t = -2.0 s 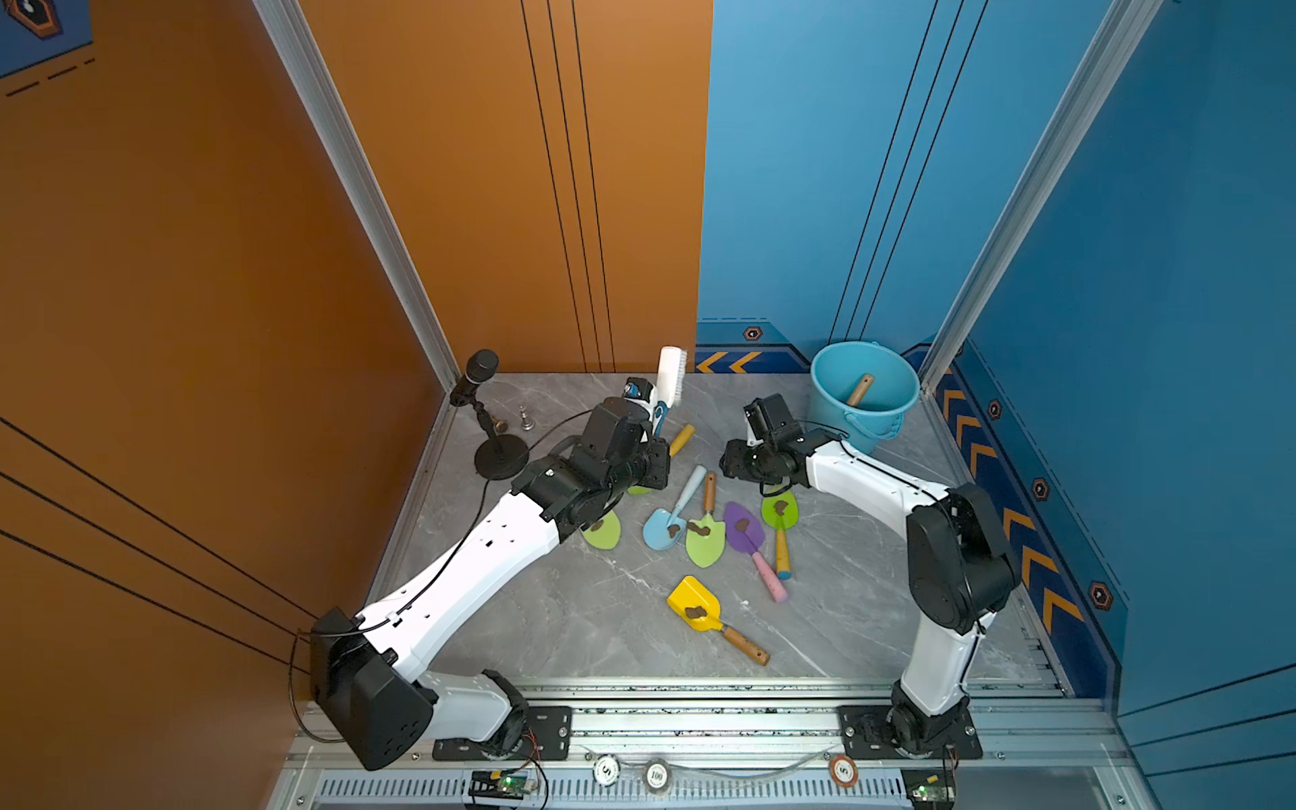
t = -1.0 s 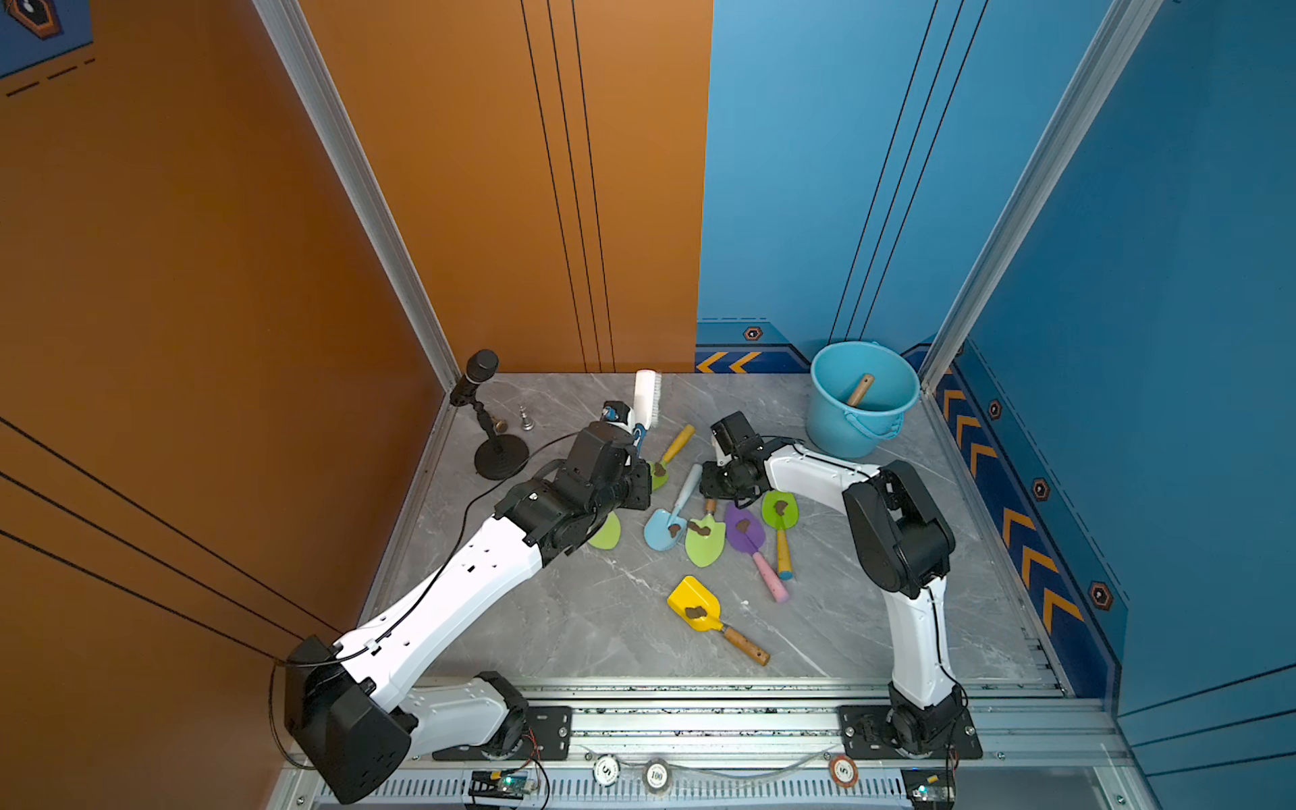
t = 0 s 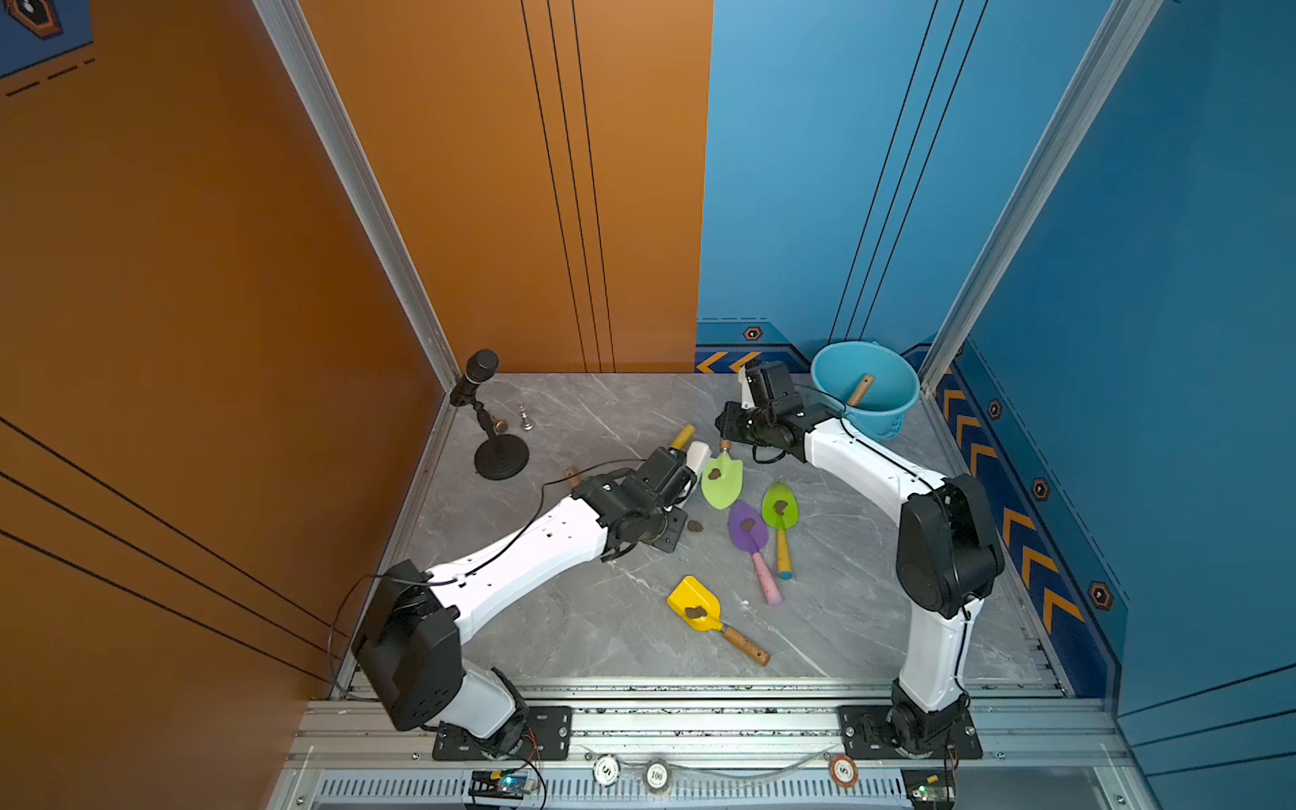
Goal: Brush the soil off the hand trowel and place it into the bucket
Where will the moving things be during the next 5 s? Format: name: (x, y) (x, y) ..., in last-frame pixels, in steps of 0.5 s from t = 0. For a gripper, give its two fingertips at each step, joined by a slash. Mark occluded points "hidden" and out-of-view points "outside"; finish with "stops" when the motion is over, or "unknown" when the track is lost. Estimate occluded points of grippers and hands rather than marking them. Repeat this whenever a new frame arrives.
white brush with blue handle: (684, 480) (699, 482) (702, 482) (711, 497) (701, 468) (718, 494) (672, 441) (664, 423) (707, 462) (678, 433) (687, 463)
light green trowel with wooden handle: (725, 462) (725, 454) (725, 438) (725, 431) (725, 428) (733, 396) (728, 378) (716, 371) (709, 369) (704, 371) (709, 359)
robot's left gripper: (658, 521)/(668, 525) (672, 533)/(681, 538) (663, 537)/(668, 540) (666, 526)/(671, 529) (665, 504)/(670, 508) (671, 527)/(675, 531) (643, 473)/(647, 473) (665, 467)/(668, 467) (692, 518)/(697, 519) (656, 480)/(660, 480) (685, 514)/(689, 515)
robot's right gripper: (718, 423)/(727, 425) (717, 411)/(727, 412) (717, 393)/(727, 394) (717, 392)/(727, 393) (716, 379)/(726, 379) (728, 364)/(738, 364) (724, 335)/(732, 333) (701, 327)/(704, 323) (699, 319)/(701, 314) (697, 322)/(701, 317) (689, 314)/(693, 310)

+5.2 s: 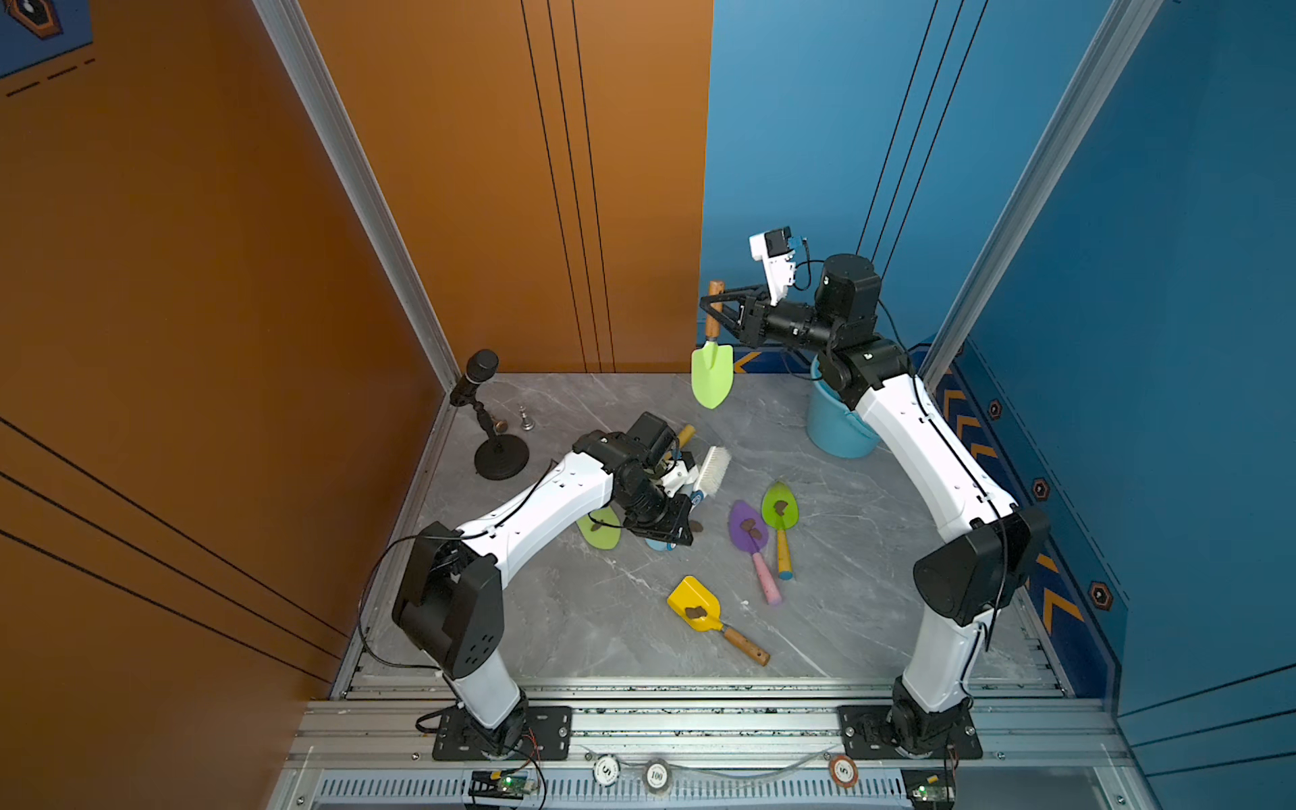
white brush with blue handle: (701, 490) (666, 456) (672, 435) (683, 429) (683, 431) (676, 435) (678, 439) (681, 433) (696, 414) (703, 404) (691, 402)
light green trowel with wooden handle: (713, 350) (826, 338) (857, 351) (849, 384) (850, 392) (850, 391) (850, 391) (850, 391) hidden hidden hidden
robot's left gripper: (685, 540)/(690, 541) (655, 506)/(660, 506) (661, 479)/(666, 480) (671, 477)/(676, 478) (665, 477)/(671, 479) (658, 479)/(663, 481) (661, 482)/(667, 484) (666, 475)/(672, 477) (652, 448)/(680, 454) (690, 445)/(703, 450) (698, 440)/(709, 444)
robot's right gripper: (704, 301)/(710, 298) (834, 292)/(845, 293) (870, 304)/(881, 306) (850, 350)/(867, 353) (828, 342)/(862, 354) (696, 361)/(728, 364) (667, 393)/(691, 393) (677, 385)/(688, 387) (695, 369)/(704, 370) (684, 349)/(686, 350) (695, 345)/(695, 347)

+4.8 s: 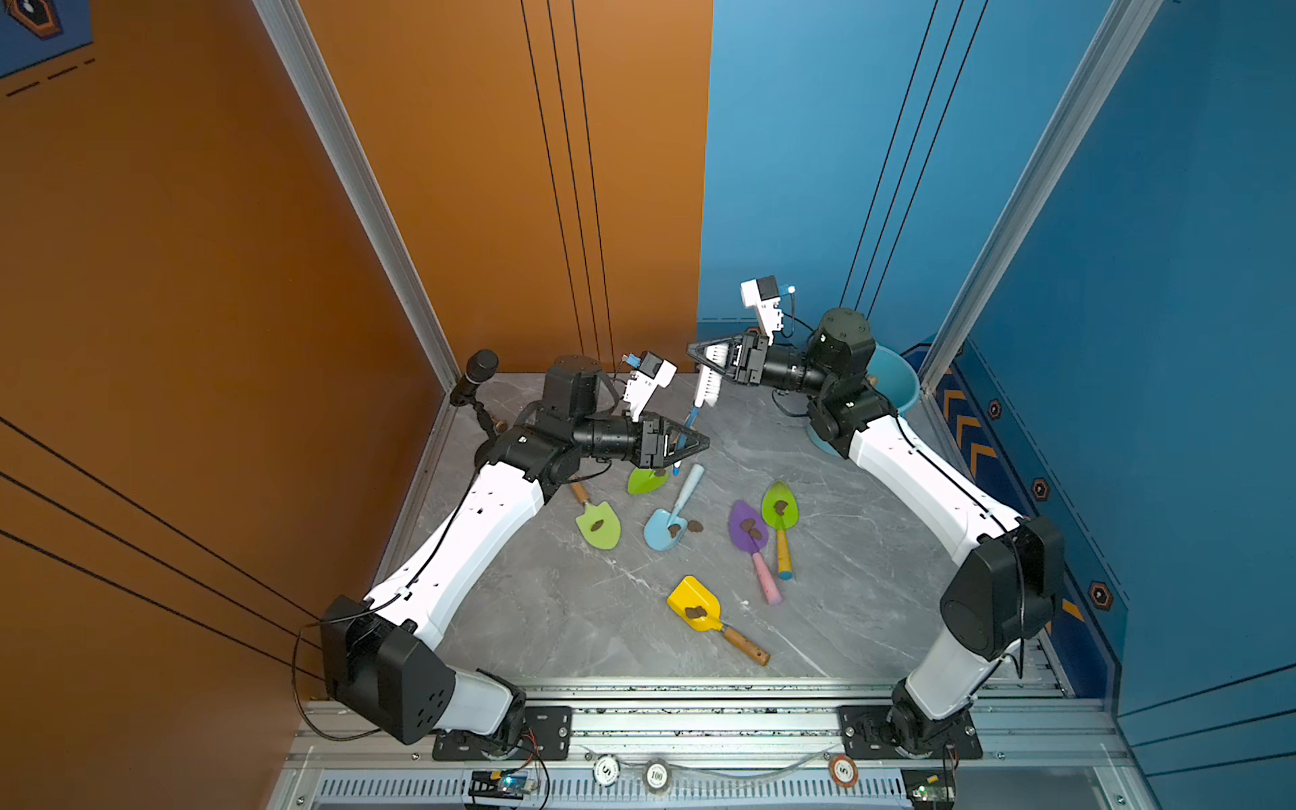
white brush with blue handle: (701, 405) (676, 398) (651, 391) (626, 385) (626, 413) (613, 438) (602, 449) (605, 450) (631, 467) (690, 496) (697, 494)
light blue trowel: (672, 512) (672, 512) (672, 512) (672, 512) (672, 512) (672, 512) (672, 512) (679, 512) (698, 494) (726, 470) (729, 469)
robot's left gripper: (698, 440)/(708, 444) (703, 440)/(707, 442) (678, 433)/(684, 434) (630, 425)/(638, 425) (626, 457)/(635, 457) (615, 487)/(624, 486) (603, 494)/(613, 494) (604, 493)/(613, 493) (617, 509)/(627, 511) (665, 524)/(673, 530) (675, 544)/(682, 552)
robot's right gripper: (689, 349)/(690, 351) (696, 340)/(697, 343) (698, 336)/(706, 352) (673, 397)/(702, 417) (686, 430)/(723, 446) (681, 481)/(711, 491) (676, 472)/(698, 481) (688, 474)/(698, 479) (697, 433)/(707, 437) (718, 421)/(729, 422) (723, 418)/(734, 419)

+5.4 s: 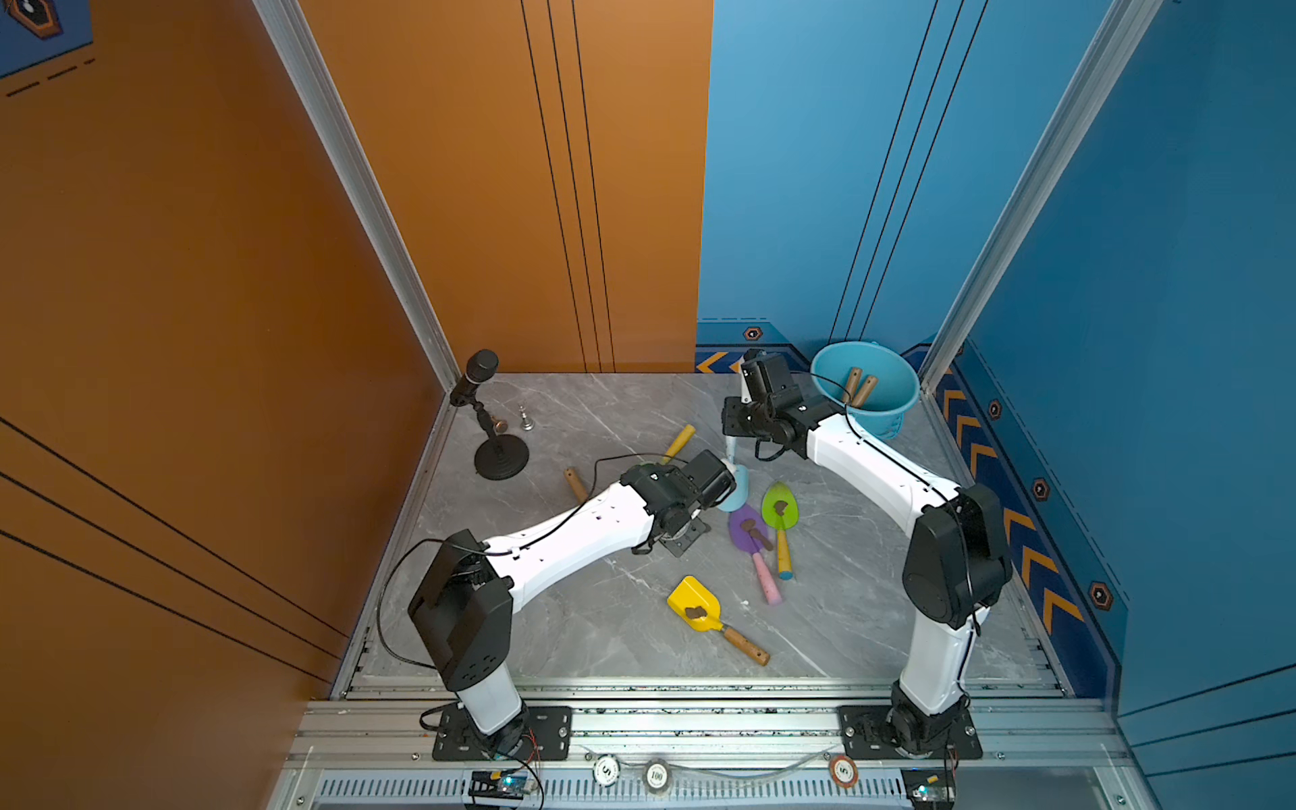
white brush with blue handle: (703, 492) (707, 516) (707, 503) (666, 462) (639, 435) (660, 454) (669, 451) (667, 426) (672, 433) (678, 439) (666, 423)
light blue trowel: (731, 468) (729, 460) (729, 451) (717, 428) (700, 400) (695, 378) (701, 370) (727, 364) (798, 354) (869, 344) (857, 378)
robot's left gripper: (665, 518)/(673, 526) (666, 543)/(672, 552) (667, 508)/(674, 516) (667, 541)/(674, 549) (635, 471)/(642, 468) (656, 481)/(660, 477) (646, 489)/(650, 485) (689, 502)/(694, 500) (695, 520)/(703, 518) (674, 476)/(683, 475) (665, 453)/(673, 451)
robot's right gripper: (725, 415)/(736, 415) (728, 407)/(740, 408) (727, 405)/(739, 406) (741, 382)/(752, 383) (704, 349)/(709, 346) (695, 335)/(698, 329) (698, 319)/(700, 312) (698, 317)/(699, 310) (753, 276)/(759, 271) (880, 289)/(892, 291) (858, 341)/(875, 344)

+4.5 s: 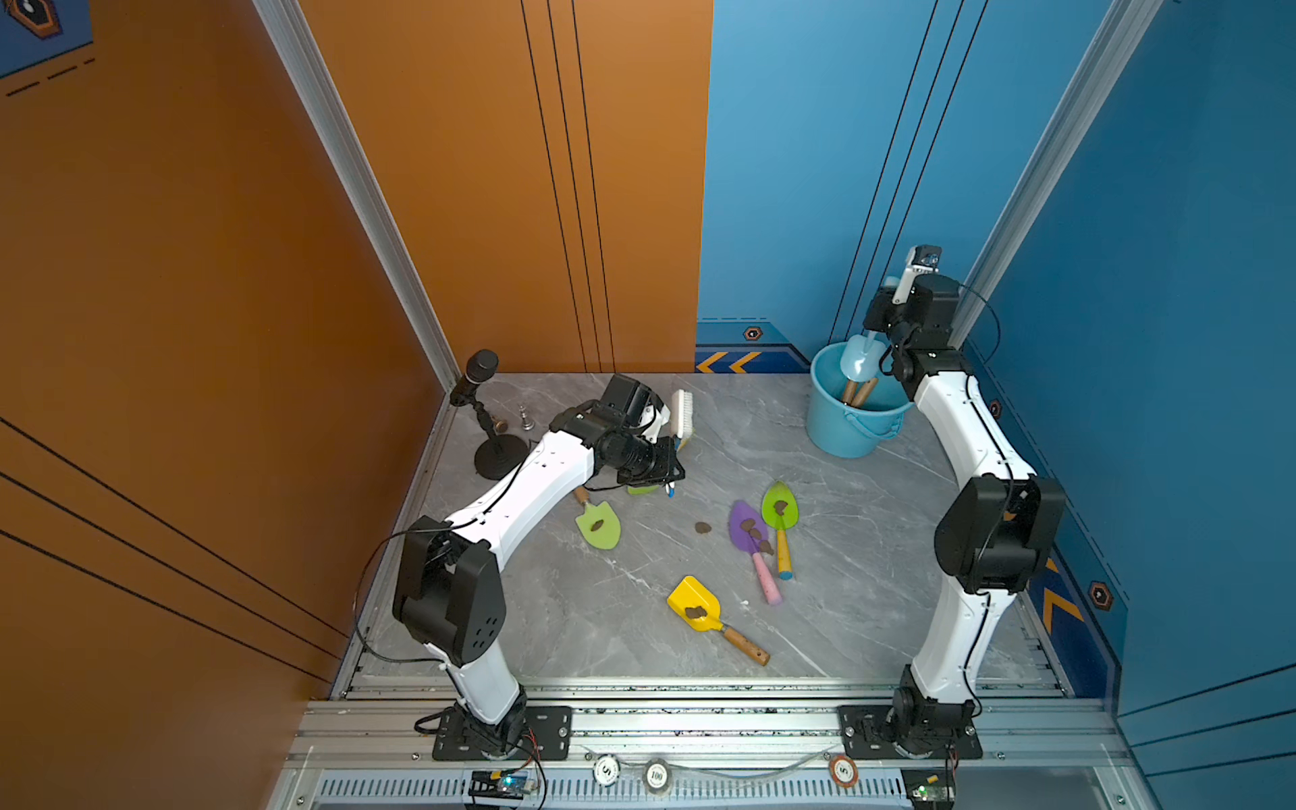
white brush with blue handle: (678, 439) (666, 423) (647, 428) (616, 445) (593, 458) (588, 460) (585, 464) (601, 476) (648, 480) (686, 491) (683, 492)
light blue trowel: (869, 344) (857, 378) (847, 384) stops
green trowel with yellow handle: (660, 464) (660, 464) (660, 464) (660, 464) (660, 464) (658, 464) (658, 466) (670, 466) (689, 458) (704, 446) (702, 430)
robot's left gripper: (674, 476)/(683, 475) (665, 453)/(673, 451) (649, 464)/(658, 462) (616, 487)/(625, 486) (593, 501)/(602, 499) (591, 502)/(600, 500) (588, 507)/(597, 504) (597, 519)/(607, 518) (654, 504)/(663, 507) (661, 534)/(670, 538) (653, 510)/(661, 514)
robot's right gripper: (880, 289)/(892, 291) (858, 341)/(875, 344) (830, 336)/(858, 343) (694, 386)/(718, 395) (675, 418)/(695, 430) (672, 424)/(691, 436) (676, 426)/(686, 433) (678, 419)/(686, 424) (691, 386)/(701, 387) (695, 389)/(706, 390) (698, 373)/(708, 373)

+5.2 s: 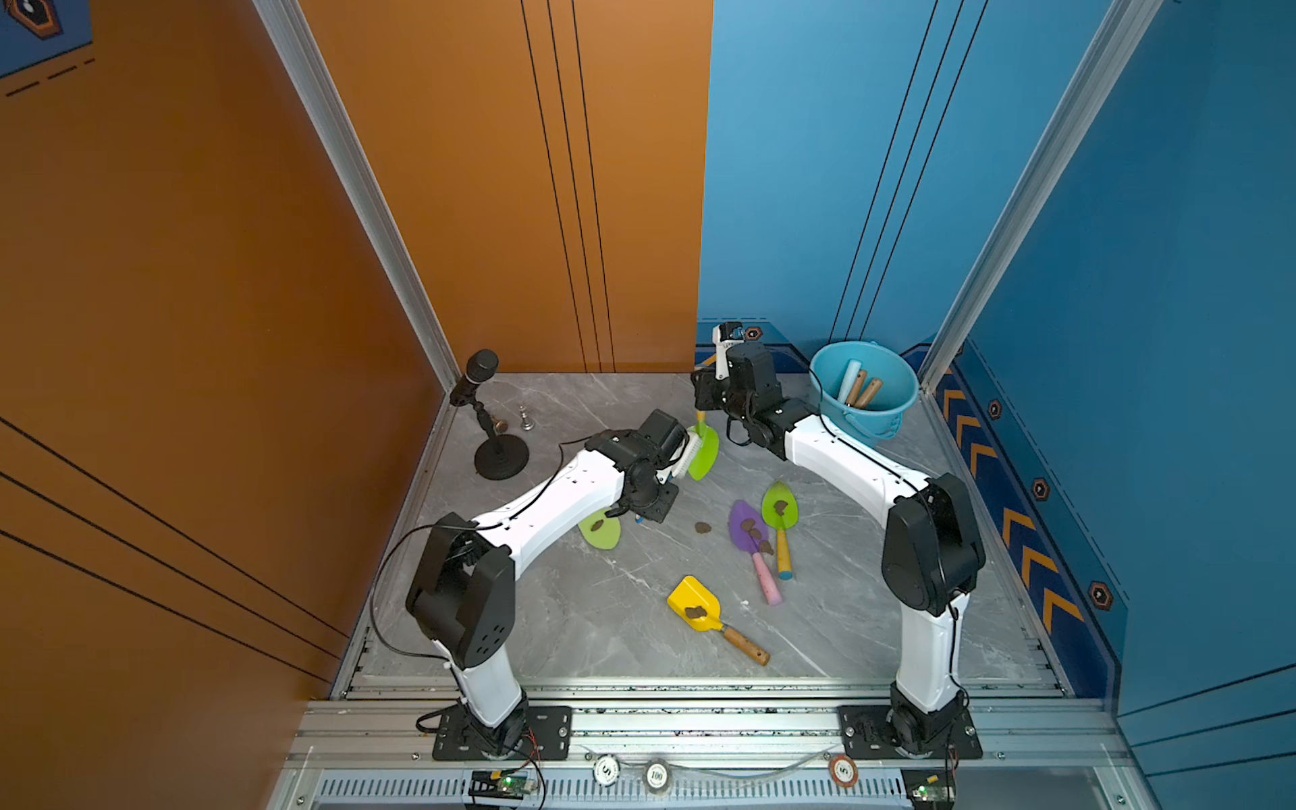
white brush with blue handle: (676, 474) (688, 508) (674, 482) (669, 482) (653, 421) (649, 410) (648, 411) (674, 434) (707, 462) (699, 452) (691, 441)
green trowel with yellow handle: (701, 433) (697, 413) (688, 409) (700, 381) (695, 371) (699, 358) (704, 345) (721, 322) (741, 298) (776, 330) (811, 363)
robot's left gripper: (647, 503)/(656, 507) (653, 536)/(661, 542) (648, 510)/(656, 515) (637, 504)/(646, 505) (648, 456)/(653, 453) (685, 486)/(689, 484) (668, 479)/(671, 477) (688, 475)/(692, 475) (700, 506)/(705, 505) (693, 491)/(699, 491) (692, 478)/(698, 477)
robot's right gripper: (694, 375)/(705, 375) (695, 359)/(706, 359) (690, 362)/(699, 362) (701, 325)/(709, 323) (703, 314)/(704, 307) (696, 315)/(694, 305) (705, 294)/(703, 282) (691, 294)/(688, 282) (744, 241)/(747, 233) (864, 290)/(876, 291) (856, 334)/(869, 335)

